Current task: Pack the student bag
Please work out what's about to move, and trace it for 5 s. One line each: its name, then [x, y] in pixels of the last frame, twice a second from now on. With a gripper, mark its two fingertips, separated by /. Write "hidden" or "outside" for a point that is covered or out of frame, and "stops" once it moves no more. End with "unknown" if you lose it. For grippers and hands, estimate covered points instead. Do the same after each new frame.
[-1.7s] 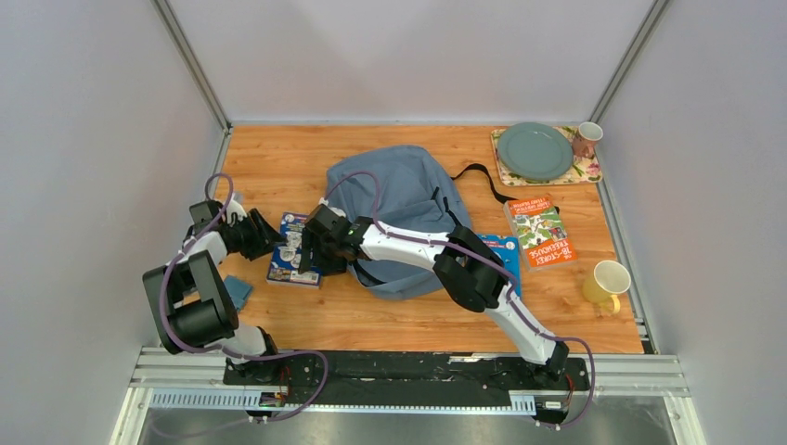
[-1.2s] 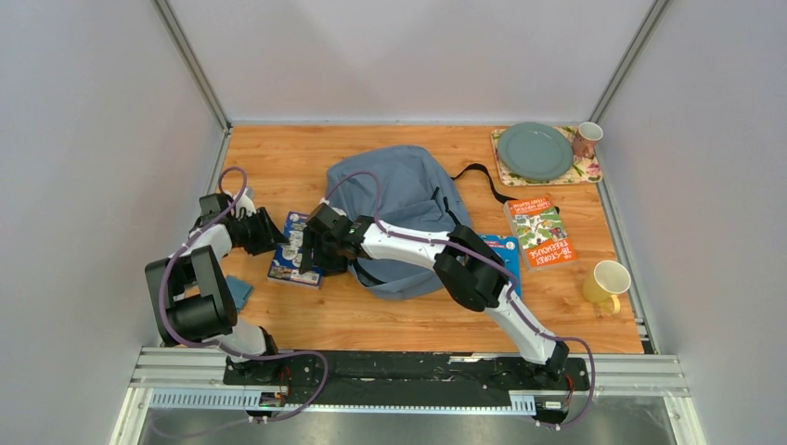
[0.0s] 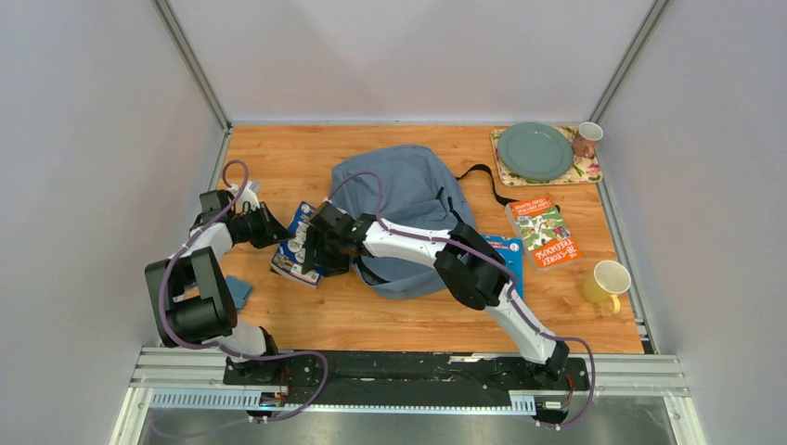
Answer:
dark blue book: [301, 245] [291, 226] [315, 193] [352, 200] [369, 219] [385, 232] [388, 238] [398, 235] [383, 246] [377, 246] [379, 234]
robot's left gripper: [294, 237]/[294, 237] [279, 228]/[279, 228] [291, 180]/[291, 180] [337, 197]/[337, 197] [354, 213]/[354, 213] [351, 204]/[358, 210] [357, 205]/[358, 214] [357, 201]/[356, 215] [372, 211]/[370, 223] [378, 224]/[374, 236] [379, 220]/[379, 223]
robot's right gripper: [305, 270]/[325, 273] [310, 258]/[332, 259] [359, 238]/[384, 240] [375, 223]/[398, 225] [374, 226]/[389, 226] [387, 237]/[391, 236] [386, 246]/[389, 243] [409, 240]/[413, 237] [382, 253]/[384, 250] [378, 255]/[380, 251] [398, 222]/[412, 217]

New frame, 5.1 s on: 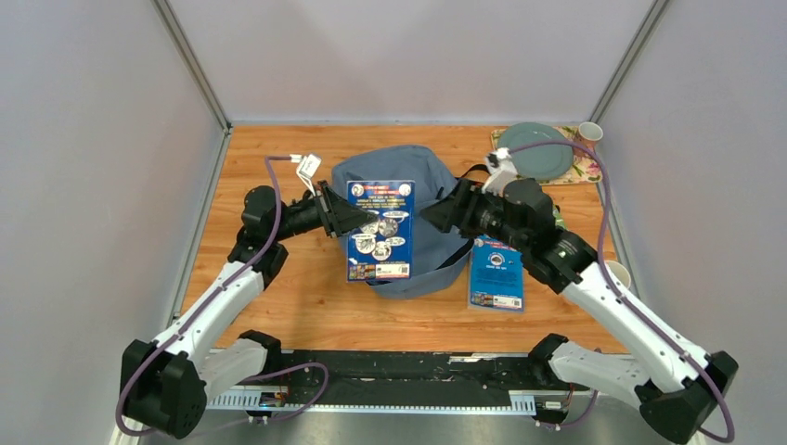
dark blue book: [380, 230] [357, 220] [358, 210] [372, 214] [398, 218] [482, 233] [528, 231] [529, 235] [526, 237] [524, 240] [522, 243]
robot's left gripper: [375, 213]/[377, 215] [344, 209]/[346, 207] [345, 200]/[345, 198] [356, 206]/[356, 204] [369, 209]/[375, 203] [384, 230]/[402, 235] [424, 253]/[438, 269] [441, 250]/[451, 261] [447, 256]/[453, 260] [448, 257]/[452, 260] [448, 266]/[448, 266]
robot's right gripper: [422, 211]/[442, 213] [408, 252]/[425, 263] [386, 244]/[398, 254] [380, 235]/[386, 241] [405, 237]/[408, 239] [476, 251]/[482, 255] [521, 251]/[526, 255] [521, 256]/[526, 260] [519, 258]/[524, 262] stops

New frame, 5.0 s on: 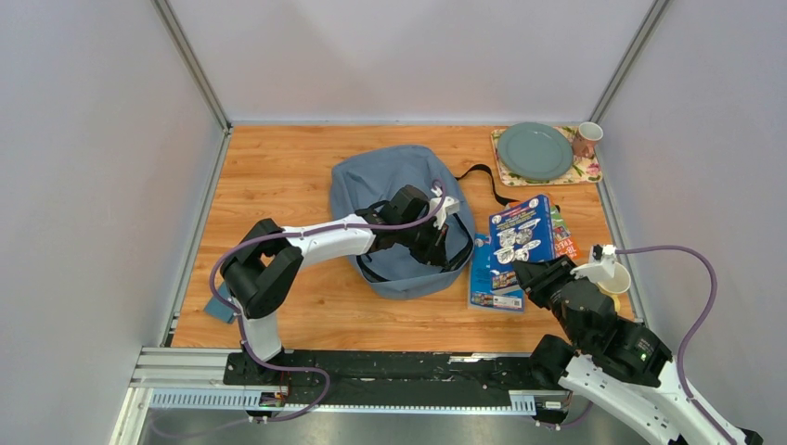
dark blue book: [521, 243] [518, 245] [509, 251] [484, 260] [445, 277] [428, 262] [411, 245] [401, 228] [395, 226] [396, 237] [392, 232]
blue-grey backpack: [403, 220] [403, 221] [403, 222] [401, 223] [397, 227] [397, 229] [397, 230] stops
robot's left gripper: [448, 266]/[448, 266] [449, 242]/[449, 242] [439, 212]/[439, 212] [429, 208]/[429, 208] [422, 204]/[422, 204] [424, 209]/[424, 209] [432, 207]/[432, 207] [435, 203]/[435, 203] [430, 209]/[430, 209] stops
robot's right gripper: [515, 263]/[520, 267] [512, 265]/[517, 269] [512, 271]/[517, 275] [484, 282]/[490, 284] [450, 290]/[453, 294] [427, 273]/[429, 279] [410, 253]/[411, 260] [394, 230]/[396, 236] [396, 236]/[399, 246] [404, 248]/[408, 253] [412, 251]/[415, 256]

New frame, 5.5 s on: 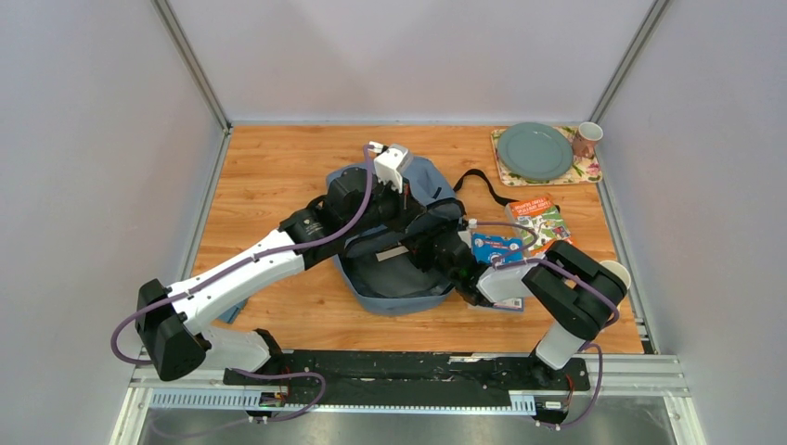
robot's left gripper: [426, 208]/[426, 208] [421, 211]/[421, 211] [419, 208]/[419, 208] [421, 211]/[421, 211] [408, 213]/[408, 213] [410, 225]/[417, 229] [436, 237]/[451, 247] [475, 269]/[490, 278] [467, 275]/[484, 282] [470, 281]/[485, 287] [472, 279]/[480, 282]
robot's right gripper: [400, 236]/[401, 241] [399, 250]/[406, 264] [410, 258]/[413, 262] [406, 252]/[410, 259] [407, 239]/[417, 251] [465, 253]/[479, 267] [498, 256]/[529, 278] [512, 264]/[537, 289] [502, 268]/[527, 291] [496, 276]/[518, 297] [497, 278]/[517, 296]

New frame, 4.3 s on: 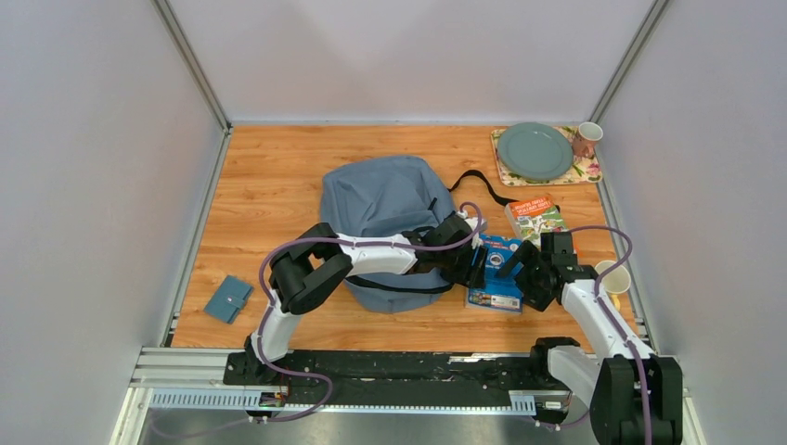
light blue book: [497, 274] [496, 273] [497, 270] [496, 270] [496, 272] [491, 261] [485, 246] [480, 240] [477, 241] [472, 244] [467, 246]
robot's left gripper: [469, 281]/[485, 288] [471, 280]/[479, 283] [480, 274]/[489, 278] [477, 278]/[480, 279] [480, 280]/[480, 280] [476, 248]/[476, 248] [461, 251]/[461, 251] [462, 254]/[462, 254] [454, 249]/[459, 257] [438, 232]/[443, 235] [450, 229]/[448, 231]
robot's right gripper: [496, 275]/[520, 297] [497, 278]/[517, 296] [495, 277]/[515, 295] [494, 277]/[514, 295] [495, 273]/[516, 293] [519, 243]/[545, 263] [495, 235]/[518, 248] [483, 236]/[492, 241] [482, 236]/[484, 238] [477, 236]/[478, 238] [473, 238]/[473, 240]

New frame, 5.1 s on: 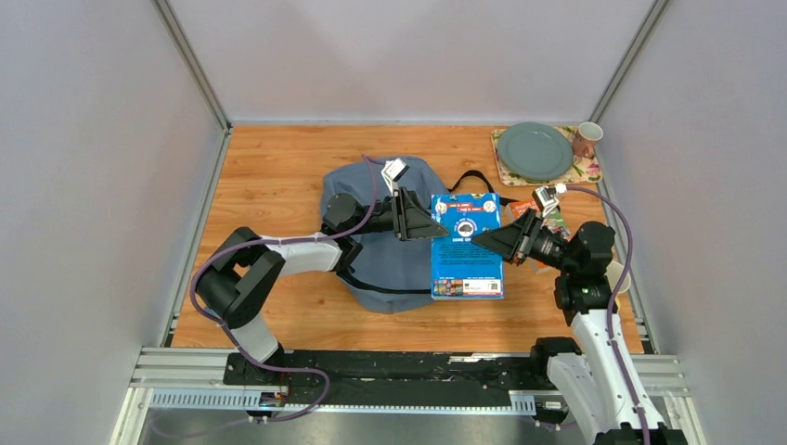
light blue book: [466, 246] [442, 233] [418, 225] [407, 230] [412, 223] [423, 223] [444, 226] [503, 234] [504, 237] stops
robot's left gripper: [453, 231]/[450, 231] [448, 236]/[448, 236] [400, 214]/[403, 214] [396, 220]/[398, 219] [395, 218]/[396, 216] [402, 219]/[402, 217] [411, 222]/[423, 217] [397, 249]/[415, 267] [411, 272]/[421, 293] [417, 279]/[422, 290] [420, 287]/[425, 297]
robot's right gripper: [472, 238]/[472, 239] [468, 232]/[472, 237] [478, 252]/[489, 263] [452, 258]/[462, 269] [435, 249]/[442, 259] [432, 242]/[433, 244] [451, 246]/[453, 248] [504, 254]/[507, 257] [504, 259]/[507, 262] stops

